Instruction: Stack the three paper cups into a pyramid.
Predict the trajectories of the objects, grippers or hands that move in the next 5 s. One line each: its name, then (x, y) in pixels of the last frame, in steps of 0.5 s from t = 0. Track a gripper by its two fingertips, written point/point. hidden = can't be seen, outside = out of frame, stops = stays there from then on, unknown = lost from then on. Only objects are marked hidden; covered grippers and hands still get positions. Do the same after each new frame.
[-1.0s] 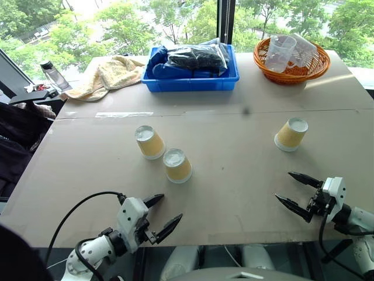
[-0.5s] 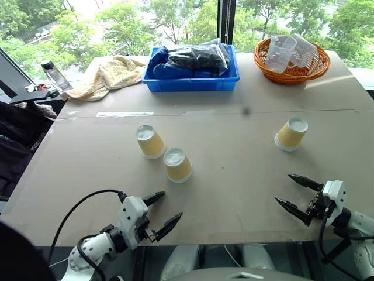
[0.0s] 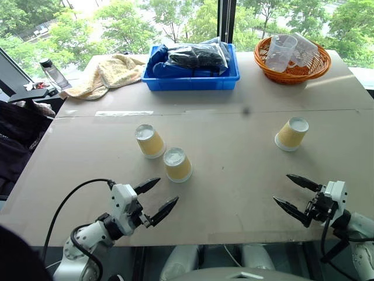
yellow paper cup: (177, 166) (177, 166) (189, 165) (210, 166) (232, 167) (250, 169) stops
yellow paper cup: (150, 142) (150, 142) (150, 142) (150, 142) (150, 142) (150, 142) (150, 142) (150, 142) (150, 142) (174, 146) (216, 161)
left gripper: (161, 178)/(179, 197) (166, 149)/(184, 167) (182, 152)/(196, 166) (204, 151)/(215, 165) (228, 135)/(238, 158) (236, 112)/(248, 140) (192, 118)/(208, 139) (149, 125)/(169, 137) (142, 125)/(160, 132) (168, 128)/(183, 138) (218, 142)/(228, 160)
right gripper: (286, 174)/(273, 197) (279, 156)/(266, 185) (276, 158)/(266, 190) (279, 161)/(269, 194) (290, 160)/(278, 191) (298, 156)/(285, 187) (293, 152)/(281, 182) (288, 147)/(278, 178) (287, 146)/(277, 177) (287, 146)/(277, 176) (290, 148)/(279, 178)

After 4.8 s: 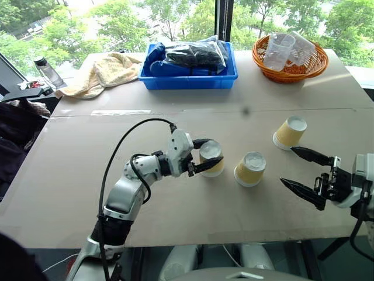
yellow paper cup: (212, 159) (222, 164) (223, 166) (223, 166) (220, 166) stops
yellow paper cup: (290, 134) (290, 134) (290, 134) (290, 134) (287, 132) (285, 131) (285, 131) (277, 127) (258, 126) (245, 148) (243, 149)
left gripper: (213, 140)/(224, 157) (226, 145)/(235, 164) (227, 147)/(238, 172) (228, 135)/(239, 163) (199, 123)/(209, 151) (185, 117)/(195, 145) (185, 117)/(195, 146) (184, 120)/(194, 149) (183, 125)/(192, 153) (192, 134)/(197, 167) (194, 136)/(198, 170)
right gripper: (290, 148)/(280, 178) (291, 148)/(278, 178) (291, 145)/(277, 174) (291, 142)/(277, 171) (308, 126)/(286, 140) (308, 119)/(284, 126) (299, 118)/(277, 126) (289, 111)/(269, 122) (270, 107)/(252, 123) (251, 126)/(239, 148) (248, 127)/(237, 150)

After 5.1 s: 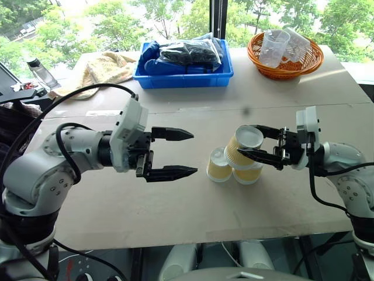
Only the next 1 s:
left gripper: (195, 136)/(198, 170) (193, 138)/(197, 170) (169, 154)/(180, 176)
right gripper: (248, 126)/(237, 149) (244, 124)/(237, 153) (281, 143)/(270, 168)

